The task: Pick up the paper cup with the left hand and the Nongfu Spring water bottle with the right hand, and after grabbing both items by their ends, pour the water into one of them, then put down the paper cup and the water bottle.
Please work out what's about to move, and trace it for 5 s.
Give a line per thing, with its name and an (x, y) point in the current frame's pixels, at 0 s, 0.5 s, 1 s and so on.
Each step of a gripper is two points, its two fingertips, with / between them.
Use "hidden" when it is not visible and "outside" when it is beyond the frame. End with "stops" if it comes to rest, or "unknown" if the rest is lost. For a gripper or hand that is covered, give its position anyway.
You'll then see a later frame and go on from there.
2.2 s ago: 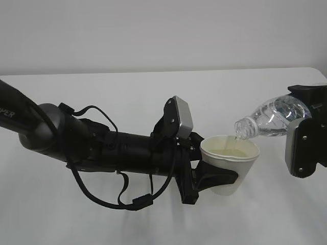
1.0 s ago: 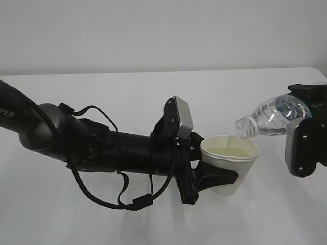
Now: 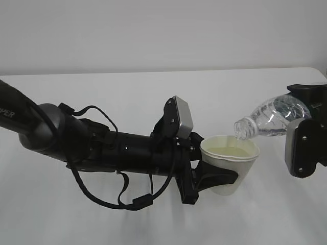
white paper cup: (229, 164) (229, 164) (229, 161) (229, 156) (227, 150) (225, 144) (225, 142) (223, 137) stops
clear water bottle with green label: (291, 113) (291, 113) (291, 108) (291, 102) (296, 87) (305, 68) (314, 56) (312, 55) (300, 68) (288, 81) (276, 92)
robot's left gripper: (224, 154)/(231, 171) (224, 154)/(231, 171) (224, 152)/(231, 169) (224, 145)/(232, 160) (223, 143)/(232, 157) (221, 135)/(231, 148) (220, 134)/(230, 146) (218, 130)/(229, 141) stops
robot's right gripper: (291, 111)/(293, 89) (291, 111)/(292, 89) (291, 110)/(295, 87) (290, 107)/(298, 84) (288, 99)/(303, 78) (287, 86)/(309, 69) (289, 72)/(314, 61) (286, 67)/(309, 62) (277, 91)/(298, 88) (268, 109)/(287, 106) (254, 101)/(272, 99)

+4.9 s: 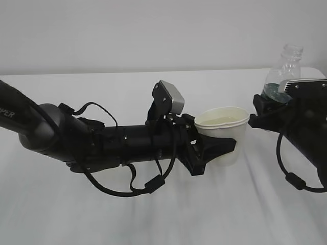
white paper cup: (223, 135) (222, 135) (222, 134) (222, 134) (222, 134) (222, 134) (222, 134) (220, 133) (213, 127) (201, 119) (180, 112)
clear water bottle with green label: (278, 90) (270, 95) (263, 99) (260, 100) (256, 100) (252, 103) stops
robot's left gripper: (218, 128)/(229, 139) (217, 127)/(228, 138) (217, 127)/(228, 138) (217, 127)/(228, 138) (217, 127)/(228, 138) (217, 127)/(228, 138) (217, 127)/(228, 138) (217, 127)/(228, 137) (214, 122)/(226, 132) (195, 112)/(206, 119) (177, 107)/(186, 115)
robot's right gripper: (257, 101)/(275, 99) (248, 108)/(265, 107) (244, 109)/(261, 107) (241, 110)/(257, 108) (238, 110)/(255, 108) (231, 111)/(254, 107) (235, 117)/(259, 113) (242, 115)/(266, 111) (256, 118)/(283, 115) (260, 123)/(288, 120) (259, 128)/(287, 124)

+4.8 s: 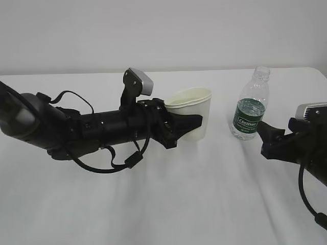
white paper cup: (190, 113) (164, 111) (136, 110) (107, 109) (85, 110) (71, 112) (62, 110) (63, 105) (66, 106) (69, 109) (70, 111)
robot's left gripper: (185, 109)/(195, 116) (161, 108)/(170, 115) (126, 115)/(135, 121) (97, 113)/(107, 117) (83, 107)/(95, 111) (62, 114)/(75, 116) (55, 113)/(69, 114) (56, 101)/(70, 102) (61, 106)/(74, 108) (63, 110)/(76, 111) (64, 110)/(77, 112)
robot's right gripper: (260, 128)/(288, 124) (259, 128)/(286, 124) (259, 128)/(286, 124) (258, 128)/(285, 124) (257, 129)/(284, 124) (256, 129)/(283, 124) (255, 129)/(282, 124) stops

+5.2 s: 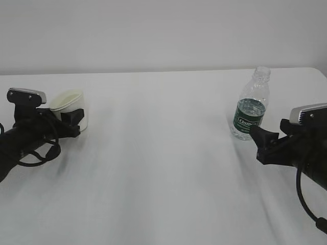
white paper cup: (70, 111) (71, 111) (73, 112) (74, 113) (75, 113) stops
robot's left gripper: (64, 110)/(78, 112) (65, 110)/(80, 113) (66, 110)/(82, 113) (65, 109)/(84, 113) (67, 112)/(87, 115) (65, 128)/(85, 131) (63, 132)/(83, 135) (55, 129)/(76, 133) (41, 108)/(65, 113) (7, 48)/(34, 53) outside
robot's right gripper: (253, 131)/(280, 125) (253, 131)/(280, 125) (253, 131)/(280, 125) (253, 131)/(280, 125) (252, 131)/(279, 125) (251, 132)/(278, 126) (250, 132)/(276, 126) (236, 139)/(260, 130) (240, 108)/(266, 97) (275, 78)/(308, 63) outside

